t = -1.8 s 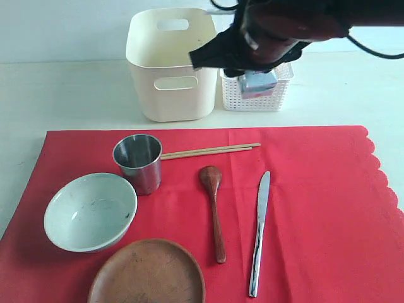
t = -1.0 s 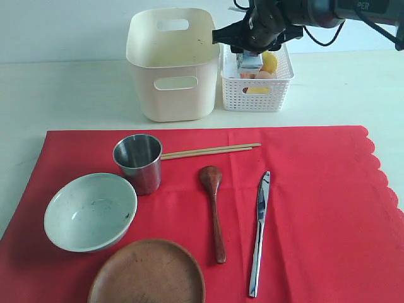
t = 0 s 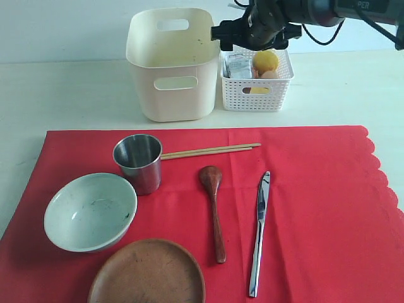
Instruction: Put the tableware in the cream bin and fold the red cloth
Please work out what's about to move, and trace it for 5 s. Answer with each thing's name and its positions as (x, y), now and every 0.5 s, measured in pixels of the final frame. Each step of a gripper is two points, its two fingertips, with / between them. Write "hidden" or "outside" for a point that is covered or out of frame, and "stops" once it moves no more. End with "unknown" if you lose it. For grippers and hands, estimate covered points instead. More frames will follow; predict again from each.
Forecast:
steel cup: (138, 163) (138, 163) (138, 163) (138, 163) (138, 163) (138, 163) (138, 163) (138, 164) (135, 130) (130, 44) (151, 43)
robot's right gripper: (228, 46)/(266, 45) (262, 1)/outside (238, 13)/(239, 13) (142, 75)/(143, 75) (140, 132)/(141, 132) (142, 138)/(165, 126) (146, 139)/(172, 125) (143, 146)/(167, 132) (147, 137)/(149, 136) (143, 29)/(146, 29) (171, 2)/(174, 3)

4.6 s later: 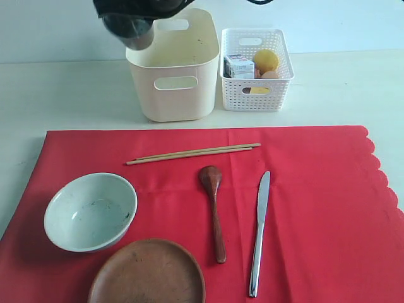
steel cup: (129, 27) (156, 47) (182, 68) (187, 73) stops
pale green bowl: (90, 212) (90, 212) (90, 212) (90, 212) (90, 212) (90, 212) (88, 212) (85, 213) (96, 118) (137, 24) (165, 35)
robot's right gripper: (149, 7)/(151, 6) (171, 8)/(178, 9) (185, 32)/(216, 30) (190, 26)/(191, 26) (115, 43)/(115, 43) (101, 129)/(101, 128) (119, 180)/(125, 177) (110, 200)/(137, 184) (109, 139)/(113, 137) outside (186, 15)/(200, 19)

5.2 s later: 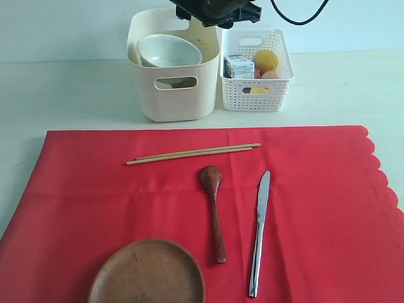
pale green bowl: (169, 56) (160, 57) stops
pair of wooden chopsticks: (194, 153) (194, 153) (194, 153) (194, 153) (194, 153) (194, 153) (194, 153) (194, 153) (195, 155) (197, 138) (189, 81)
robot's right gripper: (179, 13)/(207, 20) outside (252, 33)/(253, 33) (263, 137)/(264, 137) (246, 150)/(246, 150) (195, 137)/(200, 131) (191, 165)/(200, 147) (189, 161)/(197, 141) (195, 163)/(198, 155) (197, 151)/(199, 145) (187, 92)/(190, 85)

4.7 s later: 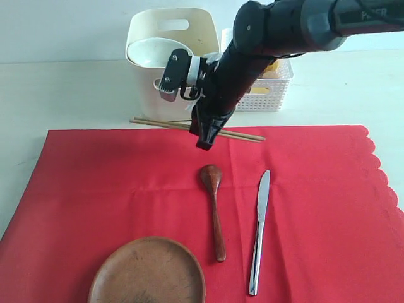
pair of wooden chopsticks: (198, 129) (187, 48) (206, 2) (212, 4) (204, 9) (197, 15) (197, 23) (197, 45) stops
robot's right gripper: (194, 132)/(196, 126) (180, 45)/(185, 39) outside outside outside outside outside outside (244, 65)/(244, 65) (152, 240)/(173, 221) (176, 273)/(196, 250)

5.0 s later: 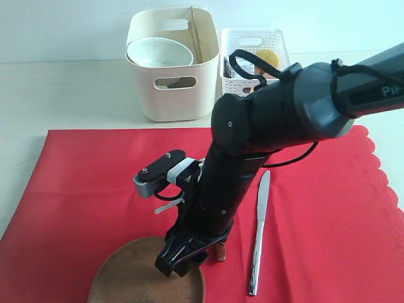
brown wooden plate: (147, 286) (149, 293) (130, 233) (105, 156) (129, 43) (157, 16) (164, 20) (165, 32) (167, 43) stops
robot's right gripper: (176, 273)/(196, 250) (181, 273)/(188, 265) (160, 270)/(165, 266) (148, 153)/(153, 153) (183, 19)/(186, 22) (200, 8)/(203, 11) (200, 17)/(204, 24) outside/(210, 11) outside (243, 44)/(243, 44) (226, 166)/(234, 165)

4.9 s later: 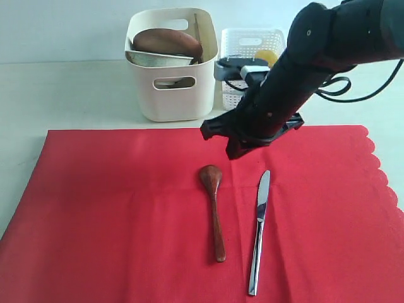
dark wooden spoon: (214, 208) (214, 208) (214, 208) (219, 205) (189, 120) (191, 46) (216, 12) (211, 6) (202, 13) (199, 38) (203, 61)
robot's right gripper: (229, 155)/(231, 155) (204, 189)/(225, 181) (200, 208)/(220, 199) (211, 202)/(217, 199) (183, 120)/(189, 118) (182, 24)/(189, 23) outside outside outside outside (202, 10)/(221, 5)

